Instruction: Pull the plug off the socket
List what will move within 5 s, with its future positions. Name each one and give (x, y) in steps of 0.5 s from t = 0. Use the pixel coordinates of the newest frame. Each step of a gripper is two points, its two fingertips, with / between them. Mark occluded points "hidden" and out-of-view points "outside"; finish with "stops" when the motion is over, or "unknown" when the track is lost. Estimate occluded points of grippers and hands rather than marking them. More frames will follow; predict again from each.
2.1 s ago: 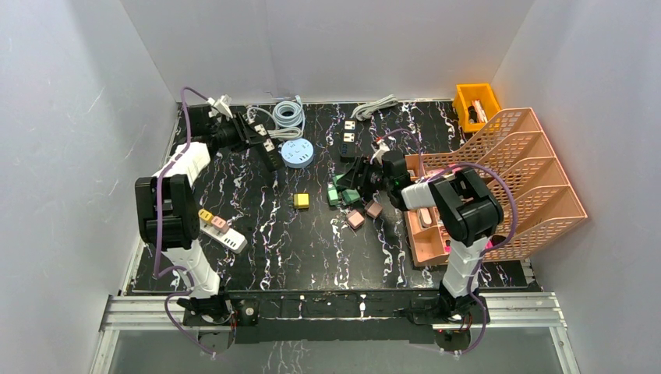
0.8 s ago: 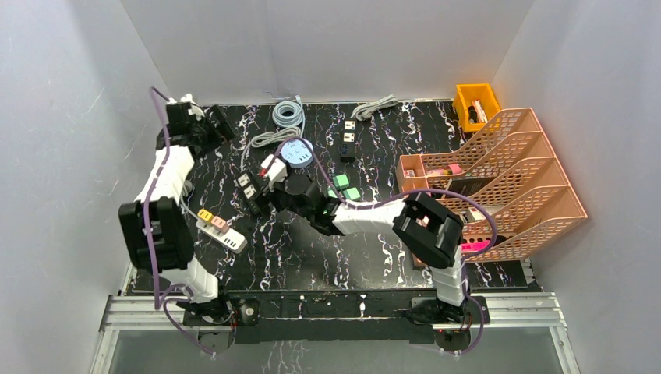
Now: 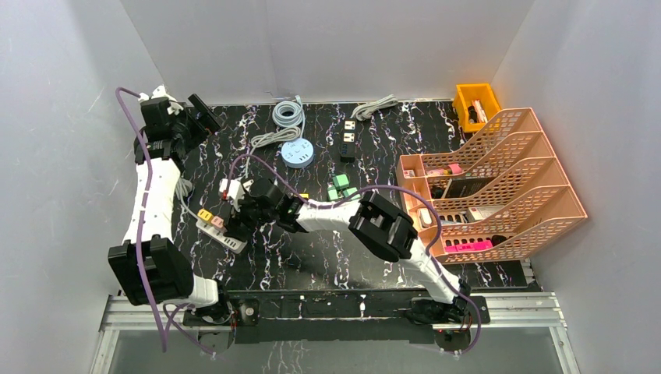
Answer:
white power strip: (222, 235) (222, 235) (221, 233) (240, 184) (252, 149) (257, 138) (262, 127) (263, 128) (263, 135) (254, 141) (246, 144)
pink plug: (219, 222) (219, 222) (219, 218) (244, 169) (261, 133) (265, 121) (269, 109) (268, 107) hidden (303, 113) (358, 167)
yellow plug: (206, 216) (206, 216) (203, 218) (229, 165) (246, 126) (251, 114) (256, 103) (255, 101) (256, 104) (250, 113) (243, 118)
robot's left gripper: (200, 136)/(222, 120) (198, 134)/(221, 117) (193, 137)/(217, 121) (205, 128)/(227, 114) (228, 130)/(243, 116) (232, 125)/(244, 110) (234, 128)/(246, 113) (251, 131)/(258, 116) (256, 128)/(258, 124) (243, 134)/(245, 130) (236, 137)/(238, 132)
robot's right gripper: (223, 234)/(231, 209) (218, 237)/(224, 213) (219, 220)/(221, 213) (259, 145)/(264, 141) (258, 132)/(263, 129) (258, 115)/(264, 112) (266, 106)/(273, 103) (261, 108)/(269, 105) (254, 109)/(261, 105) (303, 114)/(309, 110) (377, 183)/(383, 184)

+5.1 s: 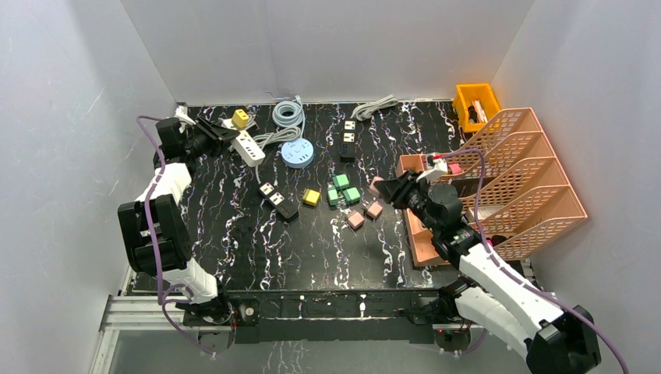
white power strip: (245, 145) (245, 145) (253, 145) (261, 146) (261, 147) (260, 146) (261, 145) (261, 142) (261, 142) (246, 150) (217, 167)
pink plug: (378, 186) (378, 237) (379, 237) (381, 236) (381, 236) (381, 236) (381, 236) (381, 236) (381, 236) hidden hidden
yellow plug: (241, 119) (242, 119) (254, 119) (267, 120) (265, 120) (263, 121) (275, 117) (300, 106) (308, 172) (317, 232) (310, 230)
robot's left gripper: (236, 137)/(238, 132) (237, 136)/(239, 132) (239, 135)/(242, 131) (258, 135)/(261, 132) (257, 136)/(261, 134) (255, 137)/(259, 134) (259, 139)/(262, 137) (254, 137)/(259, 135) (254, 137)/(258, 134) (249, 137)/(251, 134) (199, 174)/(200, 169)
robot's right gripper: (377, 182)/(383, 183) (377, 230)/(383, 235) (361, 193)/(383, 200) (284, 132)/(309, 121) (257, 127)/(276, 114) (260, 127)/(266, 124) (261, 130)/(268, 124) (304, 107)/(309, 104) (308, 206)/(313, 202) (313, 232)/(318, 232) (298, 228)/(315, 226)

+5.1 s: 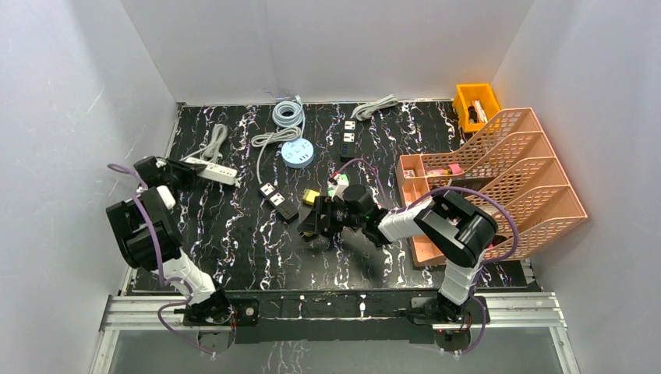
black power strip: (279, 201) (279, 201) (279, 201) (279, 201) (279, 202) (261, 203) (227, 200) stops
white power strip: (211, 170) (206, 165) (222, 161) stops
robot's left gripper: (204, 171)/(205, 166) (209, 163)/(214, 141) (255, 164)/(268, 145) (271, 223)/(294, 209) (275, 211)/(296, 199) (256, 210)/(266, 203) (216, 204)/(234, 188) (254, 175)/(280, 166) (306, 214)/(324, 208) (311, 216)/(330, 214) (303, 209)/(321, 211)
robot's right gripper: (298, 228)/(314, 227) (295, 215)/(314, 209) (310, 193)/(333, 183) (325, 199)/(349, 190) (334, 203)/(359, 193) (341, 206)/(367, 196) (340, 207)/(366, 196) (338, 215)/(363, 203) (355, 206)/(382, 199) (358, 211)/(386, 205) (359, 214)/(387, 208)

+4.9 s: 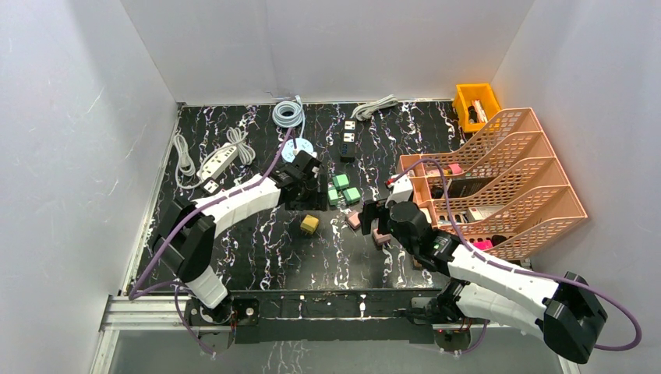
yellow plug: (309, 224) (309, 224) (307, 225) (280, 222) (273, 222) stops
yellow plug: hidden hidden hidden (311, 197) (311, 197) (312, 198) (314, 197) (314, 197) (316, 213) (305, 218) (298, 220)
robot's left gripper: (306, 208)/(325, 209) (301, 216)/(318, 219) (306, 220)/(316, 222) (274, 215)/(284, 216) (269, 214)/(280, 215) (268, 196)/(292, 201) (295, 185)/(312, 203) (317, 186)/(318, 210) (315, 198)/(314, 208) (316, 217)/(320, 224) (298, 217)/(308, 218)
robot's right gripper: (359, 214)/(387, 207) (359, 216)/(386, 209) (358, 217)/(385, 210) (356, 217)/(383, 210) (356, 217)/(383, 209) (354, 217)/(381, 209) (342, 222)/(365, 209) (342, 222)/(364, 207) (342, 222)/(365, 207) (342, 223)/(364, 209) (342, 226)/(365, 213)

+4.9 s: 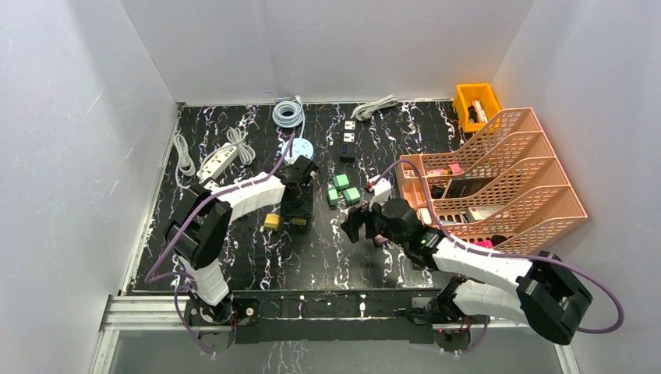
green plug: (333, 195) (333, 195) (333, 195) (333, 195) (333, 195) hidden (301, 193) (294, 198) stops
robot's left gripper: (297, 217)/(307, 218) (292, 220)/(302, 220) (284, 228)/(310, 228) (285, 218)/(313, 217) (285, 218)/(312, 218) (283, 217)/(310, 216) (263, 202)/(290, 199) stops
robot's right gripper: (342, 224)/(365, 212) (330, 198)/(352, 190) (330, 198)/(355, 190) (325, 195)/(350, 187) (328, 194)/(353, 187) (328, 200)/(335, 197) (307, 199)/(310, 197) (300, 188)/(320, 182) (324, 178)/(346, 171) (331, 183)/(344, 179) (306, 197)/(324, 189)

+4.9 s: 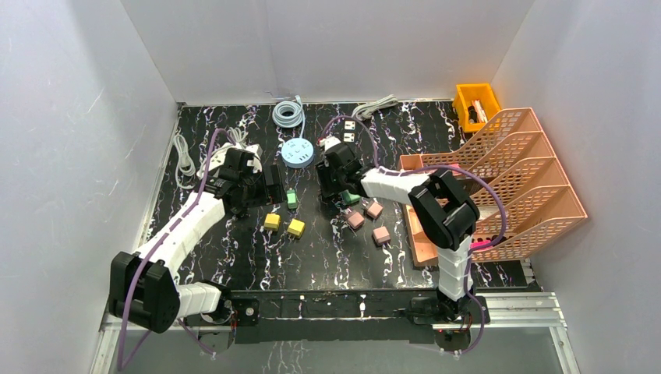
green plug: (351, 195) (351, 195) (351, 195) (345, 195) (339, 196) (337, 197) (335, 197) hidden hidden (312, 205) (312, 206)
robot's left gripper: (260, 203)/(287, 199) (261, 203)/(287, 199) (261, 205)/(287, 201) (262, 206)/(288, 202) (262, 207)/(288, 203) (262, 207)/(288, 203) (262, 207)/(288, 204) (262, 208)/(287, 204) (262, 208)/(288, 204) (267, 149)/(291, 137) (277, 147)/(300, 134)
robot's right gripper: (321, 189)/(334, 184) (317, 188)/(338, 179) (339, 188)/(360, 181) (346, 191)/(354, 188) (334, 198)/(349, 193) (329, 202)/(346, 193) (326, 204)/(342, 196) (323, 210)/(335, 203) (306, 212)/(320, 202) (327, 190)/(351, 178) (333, 205)/(357, 194)

